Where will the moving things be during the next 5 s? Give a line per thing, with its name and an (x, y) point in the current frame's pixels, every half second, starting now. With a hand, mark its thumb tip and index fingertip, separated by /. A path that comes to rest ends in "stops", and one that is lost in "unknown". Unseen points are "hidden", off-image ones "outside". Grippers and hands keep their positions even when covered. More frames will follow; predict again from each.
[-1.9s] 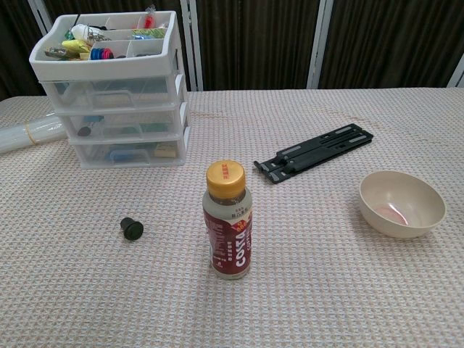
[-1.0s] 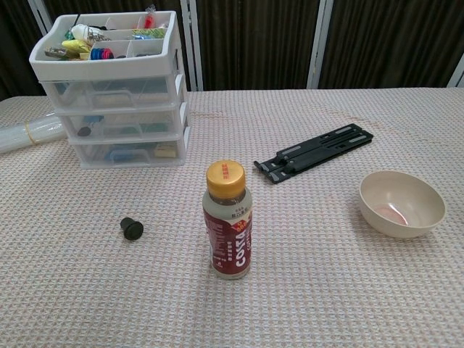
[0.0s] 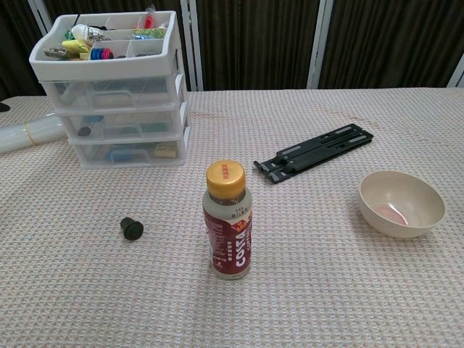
left robot hand: (0, 130)/(9, 109) (74, 150)/(89, 132) (108, 153)/(122, 136) (119, 150)/(131, 135) (128, 148)/(141, 136) (134, 147)/(148, 137) (125, 157)/(144, 146) (105, 165)/(132, 153) (80, 140)/(115, 122) (70, 130)/(103, 113) (70, 136)/(100, 124)

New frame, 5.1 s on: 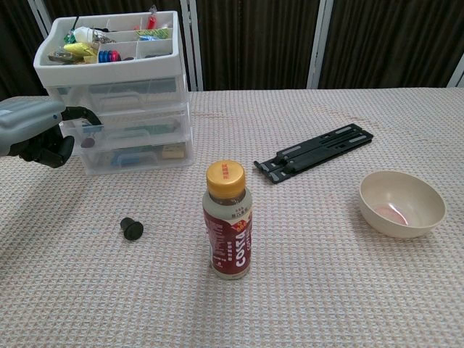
small black knob: (131, 228) (131, 228) (131, 228) (131, 228) (131, 228) (131, 228) (131, 228) (129, 230) (128, 221) (131, 191) (126, 137)
clear plastic drawer: (125, 126) (120, 140) (117, 154) stops
left robot hand: (70, 137)/(100, 127) (69, 132)/(86, 146) (62, 144)/(79, 164) (64, 173)/(98, 107) (82, 217)/(133, 165) (96, 244)/(144, 216) (106, 238)/(151, 217) (114, 237)/(146, 223) (119, 227)/(137, 217) (123, 198)/(141, 188) (120, 144)/(135, 133)

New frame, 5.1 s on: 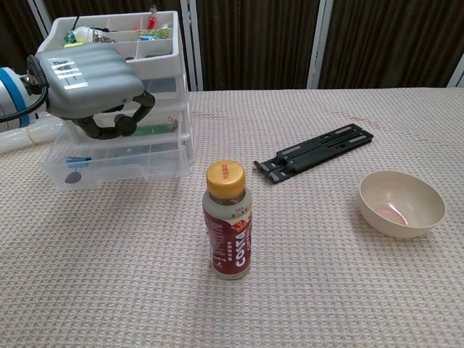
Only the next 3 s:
small black knob: (125, 125) (120, 153) (125, 151) (125, 151) (120, 150) (127, 130) (128, 120)
clear plastic drawer: (116, 154) (116, 154) (116, 154) (116, 154) (118, 148) (123, 131) (124, 122)
left robot hand: (119, 132)/(133, 120) (98, 135)/(156, 94) (55, 170)/(127, 150) (36, 217)/(106, 219) (44, 207)/(112, 207) (39, 189)/(101, 181) (41, 179)/(98, 166)

